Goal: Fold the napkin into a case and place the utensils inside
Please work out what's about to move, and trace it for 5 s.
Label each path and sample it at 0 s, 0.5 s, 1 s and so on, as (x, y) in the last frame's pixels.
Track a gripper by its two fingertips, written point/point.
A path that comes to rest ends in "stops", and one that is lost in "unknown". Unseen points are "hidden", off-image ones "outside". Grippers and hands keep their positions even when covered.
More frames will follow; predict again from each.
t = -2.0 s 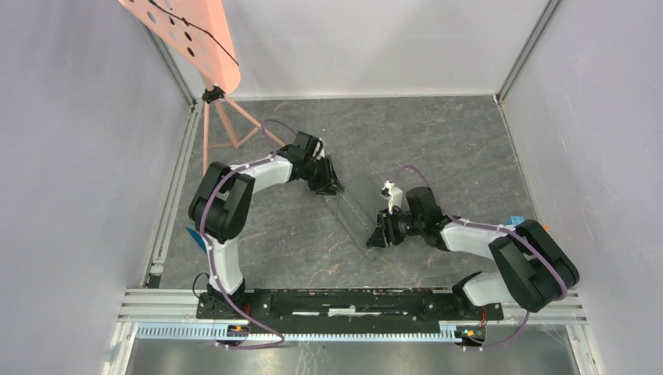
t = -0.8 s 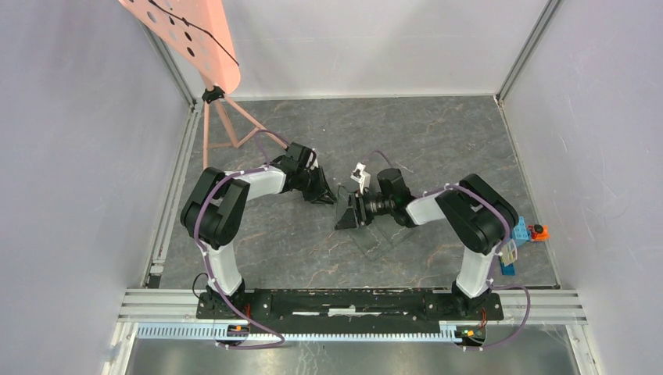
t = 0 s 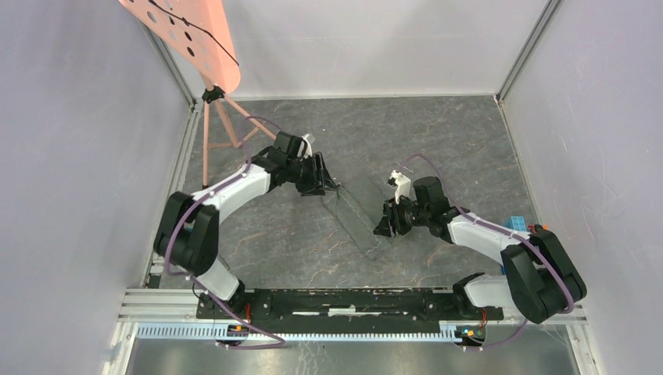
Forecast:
dark grey cloth napkin: (366, 215) (353, 229) stops
robot's left gripper: (325, 193)/(337, 189) (309, 224)/(322, 220) (313, 216)/(330, 213) (346, 251)/(364, 255) (371, 261)/(390, 269) (371, 260)/(383, 266) (371, 258)/(372, 258) stops
robot's right gripper: (374, 231)/(381, 227) (352, 253)/(359, 250) (370, 204)/(393, 197) (394, 216)/(417, 212) (414, 216)/(438, 219) (414, 220)/(437, 222) (398, 218)/(416, 221) (379, 222)/(390, 227) (377, 220)/(385, 225) (375, 217)/(380, 222) (376, 216)/(378, 218)

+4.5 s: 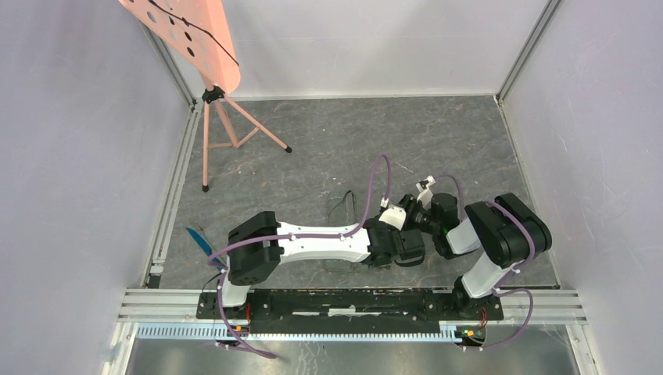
robot's left gripper: (372, 256)/(372, 256) (373, 257)/(373, 257) (354, 244)/(373, 247) (342, 213)/(344, 213) (348, 209)/(348, 209) (349, 209)/(349, 209) (335, 204)/(339, 203) (323, 214)/(328, 211) (330, 212)/(330, 212) (324, 214)/(325, 214) (327, 198)/(329, 197)
robot's right gripper: (375, 217)/(380, 222) (376, 217)/(377, 218) (373, 211)/(373, 211) (375, 207)/(375, 207) (371, 205)/(371, 205) (347, 204)/(347, 204) (346, 205)/(346, 205) (342, 209)/(342, 209) (336, 211)/(336, 211) stops

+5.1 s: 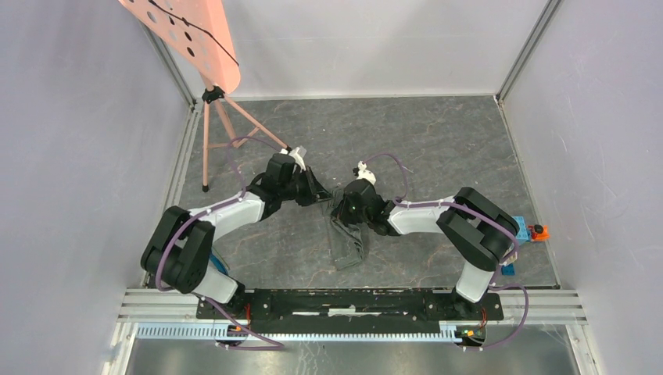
robot's left gripper: (331, 196)/(332, 196) (341, 193)/(341, 193) (332, 201)/(332, 201) (330, 202)/(330, 202) (330, 202)/(330, 202) (321, 204)/(329, 201) (312, 245)/(320, 242) (335, 260)/(337, 259) (336, 260)/(336, 260) (324, 262)/(326, 261) (339, 265)/(339, 265)
robot's right gripper: (334, 212)/(334, 212) (333, 213)/(333, 213) (328, 214)/(335, 213) (328, 219)/(348, 202) (336, 236)/(351, 218) (346, 226)/(346, 226) (344, 228)/(344, 228) (339, 235)/(339, 235) (331, 242)/(342, 238) (333, 244)/(345, 240) (339, 251)/(342, 250)

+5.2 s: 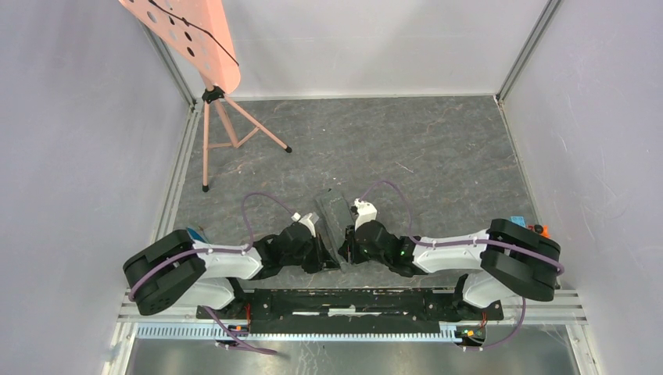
dark grey cloth napkin: (338, 228) (342, 231) (357, 236) stops
robot's left gripper: (338, 266)/(338, 266) (327, 258)/(329, 257) (350, 264)/(354, 263) (296, 231)/(308, 225) (293, 236)/(305, 230) (293, 238)/(305, 232) (293, 237)/(305, 230) (293, 235)/(306, 228) (299, 230)/(311, 224) (303, 228)/(315, 222) (301, 225)/(313, 220)
robot's right gripper: (339, 250)/(344, 249) (346, 236)/(352, 233) (356, 227)/(364, 223) (321, 213)/(335, 203) (319, 215)/(333, 205) (321, 215)/(331, 207) (323, 213)/(330, 209) (328, 209)/(328, 209) (334, 208)/(334, 208) (329, 211)/(332, 210) (326, 219)/(337, 210)

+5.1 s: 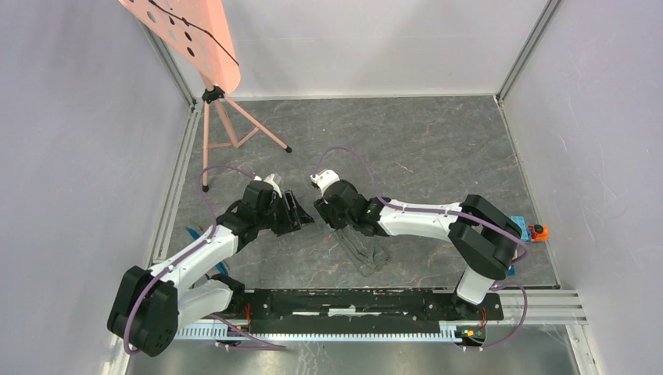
robot's left gripper: (301, 226)/(313, 220) (299, 227)/(312, 221) (298, 227)/(311, 221) (303, 225)/(315, 220) (320, 212)/(327, 211) (326, 208)/(332, 208) stops
robot's right gripper: (327, 219)/(338, 210) (327, 215)/(336, 209) (329, 213)/(333, 210) (335, 207)/(335, 207) (340, 206)/(340, 206) (340, 206)/(340, 206) (346, 208)/(346, 208) stops

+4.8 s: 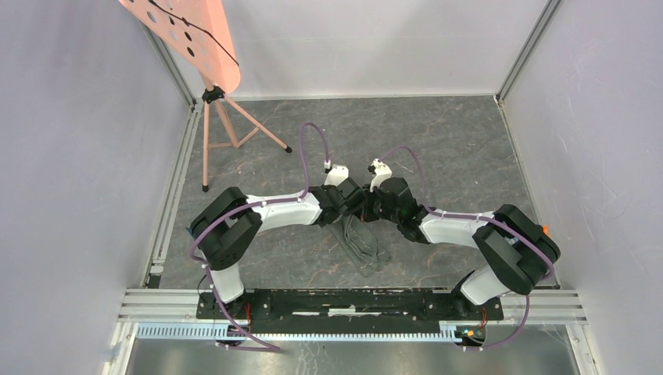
robot's left gripper: (327, 211)/(330, 211) (329, 209)/(329, 209) (324, 212)/(324, 212) (322, 210)/(322, 210) (323, 211)/(323, 211) (322, 210)/(322, 210) (323, 210)/(323, 210) (322, 209)/(322, 209) (321, 209)/(321, 209) (324, 206)/(324, 206) (309, 204)/(319, 203)
robot's right gripper: (349, 209)/(349, 209) (344, 211)/(344, 211) (331, 215)/(331, 215) (332, 213)/(338, 210) (327, 215)/(328, 215) (326, 214)/(329, 213) (331, 211)/(333, 211) (319, 209)/(323, 209) (329, 207)/(333, 206) (320, 204)/(322, 204) (325, 203)/(331, 200)

